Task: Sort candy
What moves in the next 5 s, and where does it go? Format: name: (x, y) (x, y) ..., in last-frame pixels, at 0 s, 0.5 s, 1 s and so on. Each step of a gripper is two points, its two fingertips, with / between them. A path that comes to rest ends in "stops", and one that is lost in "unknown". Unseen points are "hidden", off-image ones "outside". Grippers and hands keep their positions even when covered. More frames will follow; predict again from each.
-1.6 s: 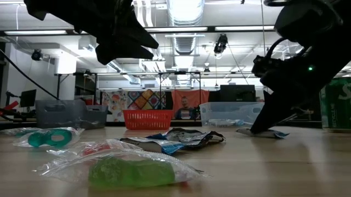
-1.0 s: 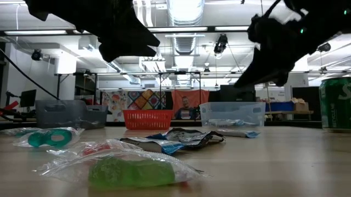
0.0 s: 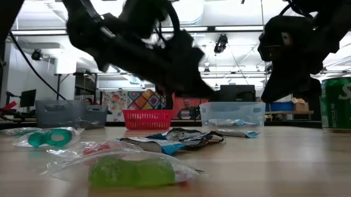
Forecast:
silver and blue candy packet: (236, 133) (234, 133) (232, 133) (230, 133) (229, 133) (230, 133) (230, 132) (230, 132) (227, 132) (225, 132) (224, 132)
robot's left gripper: (213, 95)/(216, 95) (215, 119)/(217, 120) (213, 131)/(215, 131) (212, 135)/(213, 135) (211, 136)/(213, 136) (205, 126)/(206, 127) (211, 117)/(212, 117) (226, 122)/(227, 122) (222, 126)/(224, 127) (217, 119)/(218, 119) (209, 128)/(210, 129)
robot's right gripper: (264, 99)/(265, 100) (255, 113)/(267, 123) (243, 124)/(259, 136) (229, 126)/(244, 138) (227, 142)/(237, 145) (238, 139)/(241, 133) (239, 110)/(239, 105) (248, 119)/(250, 119) (243, 132)/(247, 129) (239, 130)/(244, 127) (231, 130)/(237, 128)

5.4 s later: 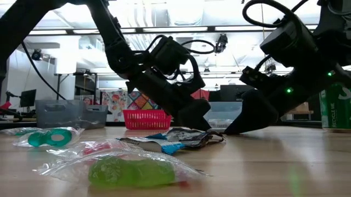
silver and blue candy packet: (223, 132) (223, 131) (222, 131) (223, 131) (224, 131) (222, 131) (213, 131) (202, 131) (200, 131) (199, 131) (192, 132)
robot's left gripper: (207, 130)/(208, 131) (207, 130)/(209, 131) (207, 126)/(208, 126) (198, 86)/(199, 86) (185, 38)/(186, 37) (168, 45)/(167, 44) (164, 47)/(163, 46) (160, 79)/(161, 79) (191, 125)/(192, 125) (186, 133)/(187, 134) (175, 111)/(175, 111)
robot's right gripper: (232, 143)/(238, 139) (233, 144)/(238, 141) (230, 136)/(231, 135) (225, 111)/(225, 111) (211, 90)/(212, 90) (228, 111)/(229, 111) (208, 126)/(208, 126) (202, 110)/(203, 110) (229, 121)/(230, 122) (213, 121)/(221, 125) (216, 123)/(223, 128)

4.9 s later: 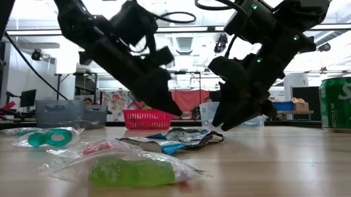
silver and blue candy packet: (192, 132) (192, 132) (192, 132) (192, 132) (192, 132) (192, 132) (192, 132) (191, 131) (195, 130) (212, 86) (231, 98)
robot's left gripper: (179, 114)/(180, 114) (174, 117)/(174, 118) (174, 134)/(174, 134) (174, 139)/(175, 139) (173, 139)/(174, 140) (177, 134)/(178, 134) (177, 133)/(178, 133) (178, 131)/(179, 131) (183, 102)/(184, 102) (163, 57)/(163, 56) (149, 36)/(149, 34)
robot's right gripper: (216, 123)/(223, 127) (208, 117)/(216, 123) (208, 118)/(216, 123) (205, 130)/(212, 133) (203, 123)/(209, 123) (202, 116)/(207, 116) (197, 123)/(202, 122) (202, 143)/(205, 141) (203, 129)/(203, 129) (212, 83)/(212, 83) (237, 89)/(238, 89)

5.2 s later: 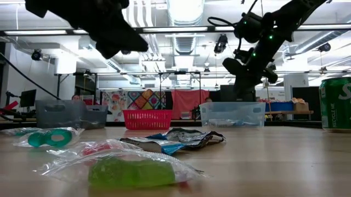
silver and blue candy packet: (239, 103) (237, 121) stops
teal ring gummy in clear wrapper: (49, 137) (49, 137) (49, 137) (59, 138) (64, 137) (78, 131) (100, 107) (148, 82) (144, 105) (144, 114) (144, 114)
robot's left gripper: (146, 47)/(146, 45) (113, 75)/(112, 72) (57, 93)/(54, 90) (34, 141)/(17, 150) (46, 118)/(26, 127) (71, 137)/(56, 146) (95, 107)/(95, 107) (145, 82)/(145, 82) (139, 102)/(141, 102) (147, 89)/(149, 88) (153, 65)/(154, 63)
robot's right gripper: (235, 89)/(239, 89) (226, 79)/(232, 82) (219, 60)/(224, 66) (219, 56)/(224, 62) (219, 55)/(224, 62) (220, 52)/(224, 60) (230, 38)/(231, 49) (233, 35)/(234, 46) (233, 40)/(235, 50) (245, 49)/(251, 62) outside

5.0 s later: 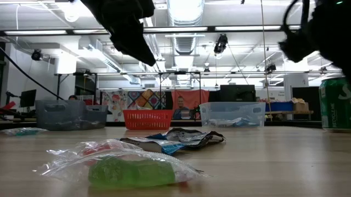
silver and blue candy packet: hidden hidden hidden (336, 107) (224, 56) (232, 81) (238, 101) (236, 101) (233, 102) (233, 111) (229, 118)
robot's left gripper: (153, 65)/(154, 63) (148, 65)/(149, 63) (149, 64)/(151, 62) (148, 66)/(149, 64) (109, 81)/(109, 80) (61, 93)/(64, 94) (44, 99)/(47, 101) (34, 98)/(38, 101) (21, 103)/(26, 108) (17, 107)/(23, 111) outside/(6, 138)
robot's right gripper: outside outside outside outside (223, 58)/(223, 58) (236, 91)/(237, 91) (237, 100)/(238, 100) (235, 99)/(236, 99) (231, 97)/(231, 97) (224, 95)/(231, 96) (218, 90)/(225, 93)

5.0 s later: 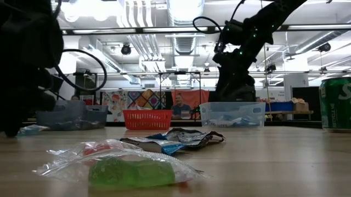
flat teal gummy in clear wrapper: (26, 130) (27, 131) (27, 131) (27, 131) (27, 131) (28, 131) (30, 131) (32, 129) (71, 104) (136, 82) (157, 99)
robot's left gripper: outside/(6, 138) (17, 131)/(17, 132) (93, 68)/(93, 68) (126, 39)/(126, 39) (31, 96)/(31, 96) (28, 109)/(32, 112) (18, 123)/(26, 129) (24, 132)/(29, 135) (51, 118)/(51, 118) (143, 73)/(143, 73) (156, 95)/(157, 95)
robot's right gripper: (218, 90)/(225, 93) (206, 81)/(211, 85) (200, 73)/(204, 79) (196, 56)/(196, 65) (196, 57)/(198, 67) (196, 56)/(198, 67) (197, 55)/(199, 66) (198, 54)/(199, 66) (200, 55)/(201, 67) (202, 54)/(202, 65) (204, 52)/(204, 64)

